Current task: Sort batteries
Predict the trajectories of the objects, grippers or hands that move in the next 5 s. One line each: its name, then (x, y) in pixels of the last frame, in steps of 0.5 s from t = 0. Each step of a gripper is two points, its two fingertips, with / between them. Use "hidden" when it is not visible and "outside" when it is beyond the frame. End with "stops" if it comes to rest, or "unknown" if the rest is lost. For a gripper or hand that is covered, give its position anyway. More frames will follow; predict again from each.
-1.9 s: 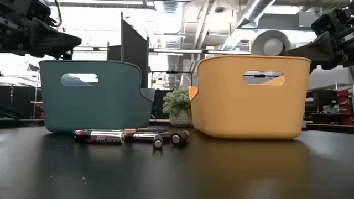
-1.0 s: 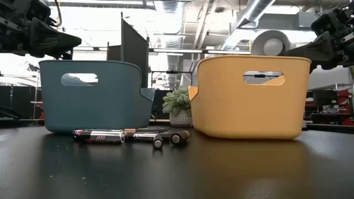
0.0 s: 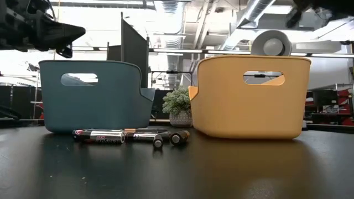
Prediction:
black and copper battery: (180, 138) (180, 138) (180, 138) (180, 138) (180, 138) (180, 138) (180, 138) (180, 138) (169, 109) (156, 73) (142, 37)
thin black battery: (158, 142) (158, 142) (158, 142) (158, 142) (158, 142) (158, 142) (158, 142) (158, 142) (149, 142) (139, 142) (129, 142)
left gripper: (85, 30)/(83, 32) (85, 30)/(83, 31) (85, 29)/(83, 31) (85, 30)/(83, 31) (85, 32)/(83, 33) (85, 36)/(83, 37) (85, 37)/(83, 38) (85, 37)/(83, 38) (84, 36)/(84, 39) stops
right gripper: (288, 25)/(291, 24) outside outside outside (150, 105)/(174, 113) (169, 135)/(190, 146) (175, 136)/(194, 145) (180, 138)/(193, 145) (169, 111)/(180, 116) (154, 77)/(163, 80) (139, 43)/(147, 45)

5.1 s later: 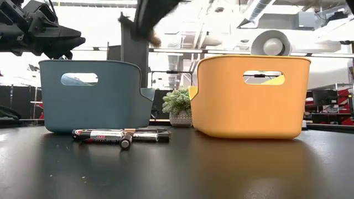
black and copper battery: (139, 30) (168, 20) (197, 11) hidden hidden hidden hidden hidden hidden hidden hidden
left gripper: (81, 34)/(85, 40) (81, 34)/(85, 41) (81, 35)/(85, 41) (81, 35)/(85, 42) (81, 12)/(85, 18) (89, 13)/(93, 19) (98, 21)/(101, 26) (101, 28)/(104, 33) (100, 24)/(104, 30) (101, 21)/(105, 27) (106, 23)/(110, 28)
right gripper: (136, 36)/(144, 38) (167, 24)/(173, 25) (197, 12)/(202, 12) (224, 77)/(228, 79) (231, 108)/(236, 109) (229, 107)/(235, 109) (224, 103)/(231, 105) (213, 89)/(218, 91) (188, 47)/(188, 49) (169, 42)/(167, 43) (159, 74)/(158, 75)

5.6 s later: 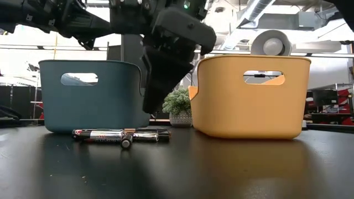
black and copper battery: (151, 132) (151, 132) (150, 132) (150, 132) (149, 132) (149, 132) (148, 132) (148, 132) (147, 132) (146, 120) (143, 80)
right gripper: (148, 112)/(147, 113) (155, 120)/(154, 122) (158, 128)/(157, 130) (158, 130)/(157, 133) (157, 130)/(156, 132) (156, 130)/(156, 133) (157, 131)/(157, 134) (158, 133)/(158, 136) (156, 133)/(156, 136) (155, 122)/(155, 124) (152, 84)/(152, 86)

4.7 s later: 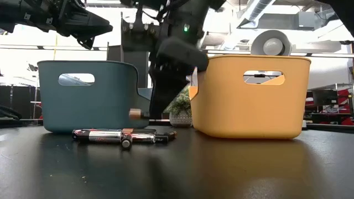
black and copper battery: (145, 114) (145, 56) (174, 47) hidden hidden hidden hidden hidden hidden hidden hidden
yellow plastic basket: (250, 97) (250, 97) (250, 97) (250, 97) (250, 97) (250, 97) (250, 97) (250, 97) (250, 97) (250, 97) (242, 96)
right gripper: (155, 116)/(154, 118) (154, 62)/(153, 63) (179, 52)/(178, 53) (201, 70)/(200, 72) (209, 87)/(210, 89) (213, 95)/(214, 98) (172, 48)/(170, 49) (151, 72)/(147, 71) (144, 111)/(140, 111) (146, 129)/(144, 133) (149, 133)/(147, 137)

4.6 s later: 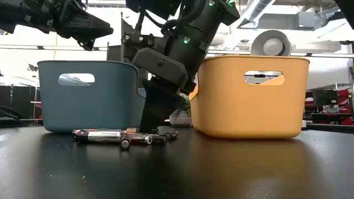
black and copper battery: (143, 133) (142, 133) (142, 129) (141, 124) (141, 115) (144, 85) (164, 71) (195, 34) (217, 55) hidden hidden
yellow plastic basket: (249, 97) (240, 96) (241, 97) stops
right gripper: (147, 133)/(144, 137) (149, 133)/(148, 137) (149, 130)/(148, 133) (149, 127)/(148, 129) (150, 118)/(149, 119) (155, 87)/(154, 88) (173, 72)/(172, 74) (203, 35)/(202, 35) (217, 64)/(217, 65) (220, 104)/(221, 106) (217, 104)/(220, 107)

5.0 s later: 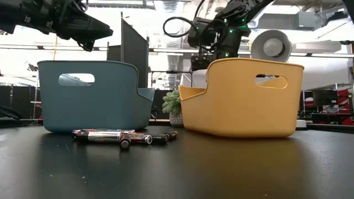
teal plastic basket: (94, 96) (94, 96) (94, 96) (94, 96) (92, 96) (93, 96) (98, 96) (99, 96) (101, 96) stops
left gripper: (109, 27)/(113, 32) (106, 28)/(110, 34) (86, 32)/(92, 27) (81, 57)/(94, 52) (78, 91)/(102, 92) (79, 84)/(103, 87) (74, 61)/(99, 67) (58, 92)/(88, 94) (86, 134)/(100, 125) (71, 142)/(89, 134) (82, 143)/(96, 135)
right gripper: (217, 104)/(220, 107) (197, 79)/(196, 81) (205, 29)/(204, 30) outside outside outside outside outside outside outside outside

